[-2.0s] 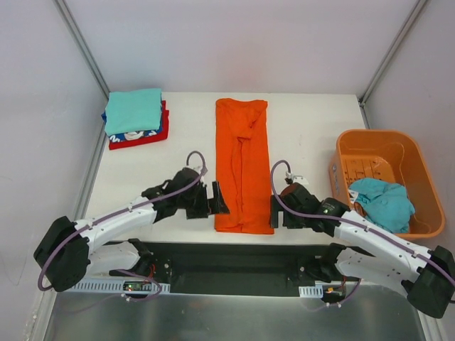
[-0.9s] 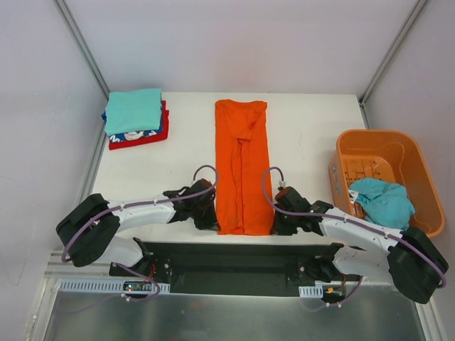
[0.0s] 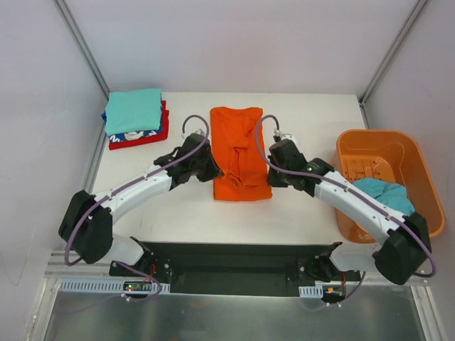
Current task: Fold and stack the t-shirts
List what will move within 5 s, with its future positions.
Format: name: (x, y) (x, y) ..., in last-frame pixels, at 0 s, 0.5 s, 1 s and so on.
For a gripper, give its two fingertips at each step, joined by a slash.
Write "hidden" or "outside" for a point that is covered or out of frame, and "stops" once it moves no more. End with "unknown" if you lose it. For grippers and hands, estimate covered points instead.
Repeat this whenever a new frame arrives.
orange t-shirt: (240, 154) (240, 150) (240, 150) (240, 150) (240, 150) (240, 150) (234, 161) (239, 176) (237, 173) (237, 165) (238, 164)
robot's left gripper: (222, 174)/(223, 174) (219, 154)/(220, 154) (208, 157)/(226, 148) (195, 176)/(216, 166) (210, 190)/(217, 186) (216, 187)/(216, 187) (214, 201)/(214, 201) (213, 200)/(213, 199) (206, 160)/(206, 160) (209, 141)/(209, 141) (204, 143)/(220, 134)
robot's right gripper: (269, 180)/(269, 180) (266, 153)/(266, 153) (256, 151)/(273, 153) (259, 178)/(280, 181) (261, 191)/(279, 195) (266, 190)/(272, 192) (267, 202)/(267, 202) (277, 206)/(277, 206) (274, 166)/(274, 166) (273, 150)/(273, 150) (266, 144)/(280, 150)

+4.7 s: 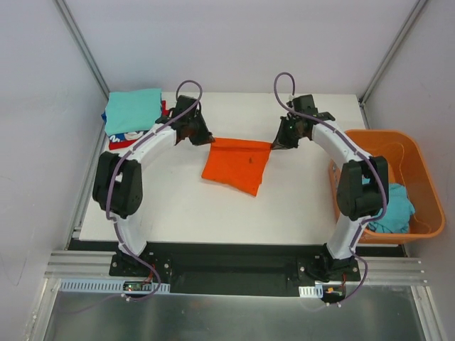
orange t-shirt: (237, 164) (238, 163) (238, 163) (232, 171) (228, 176) (227, 177) (229, 176) (202, 153) (176, 129) (160, 107) (159, 94)
robot's left gripper: (212, 139)/(213, 139) (203, 140)/(222, 130) (221, 161)/(239, 152) (216, 180)/(232, 168) (211, 190)/(229, 179) (189, 187)/(209, 175) (203, 178)/(207, 175) (197, 147)/(198, 147) (159, 110)/(159, 110) (149, 90)/(150, 91) (146, 74)/(147, 74)
robot's right gripper: (273, 148)/(273, 148) (264, 139)/(283, 147) (238, 171)/(254, 177) (241, 182)/(258, 190) (248, 184)/(267, 187) (272, 184)/(295, 185) (289, 187)/(314, 187) (297, 187)/(323, 186) (303, 185)/(330, 186) (306, 185)/(334, 186) (308, 184)/(335, 185)

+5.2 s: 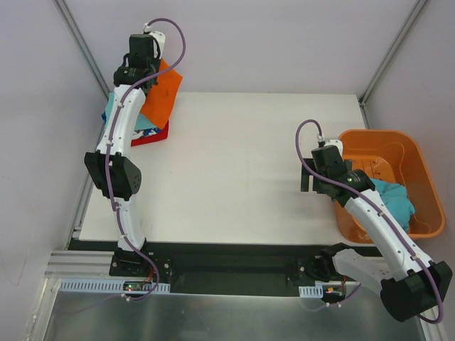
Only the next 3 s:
orange t-shirt: (159, 94) (143, 99) (140, 105) (136, 108) stops
robot's left gripper: (143, 74)/(144, 75) (124, 84)/(125, 84) (117, 93)/(119, 93) (101, 99)/(125, 100) (127, 98)/(154, 95) (170, 173)/(193, 167) (170, 194)/(193, 187)
robot's right gripper: (309, 184)/(336, 185) (310, 182)/(338, 183) (308, 179)/(336, 180) (306, 178)/(334, 179) (310, 178)/(338, 181) (305, 190)/(332, 194) (296, 195)/(320, 199)

